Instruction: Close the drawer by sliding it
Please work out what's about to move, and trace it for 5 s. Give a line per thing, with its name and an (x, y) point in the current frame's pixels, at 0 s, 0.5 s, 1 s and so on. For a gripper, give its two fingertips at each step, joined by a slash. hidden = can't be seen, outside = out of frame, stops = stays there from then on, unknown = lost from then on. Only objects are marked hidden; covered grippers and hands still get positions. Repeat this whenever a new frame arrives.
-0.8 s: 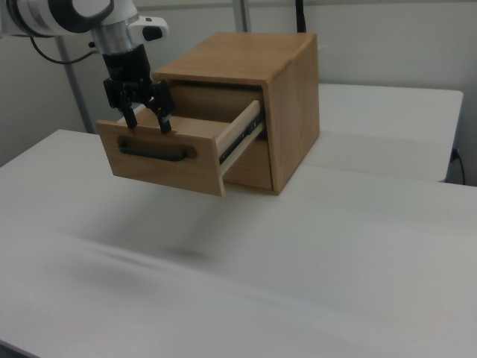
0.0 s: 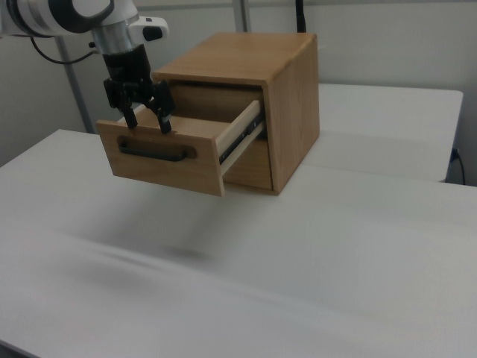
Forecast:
wooden drawer with black handle: (183, 142) (183, 142) (183, 142) (183, 142) (183, 142) (184, 141) (189, 137) (197, 129) (206, 121) (214, 114) (222, 106)
gripper: (167, 132)/(136, 128) (167, 132)/(135, 128) (158, 139)/(120, 137) (132, 154)/(120, 152) (144, 161)/(136, 159) (148, 160)/(141, 157) (148, 157)/(142, 155) (162, 150)/(156, 147) (174, 147)/(169, 144) (195, 136)/(191, 133) (209, 125)/(205, 122)

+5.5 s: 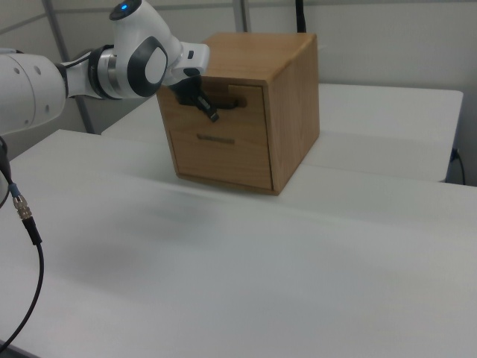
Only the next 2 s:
gripper: (216, 120)/(213, 117) (208, 120)/(204, 116) (170, 125)/(161, 119) (146, 133)/(127, 122) (159, 133)/(129, 127)

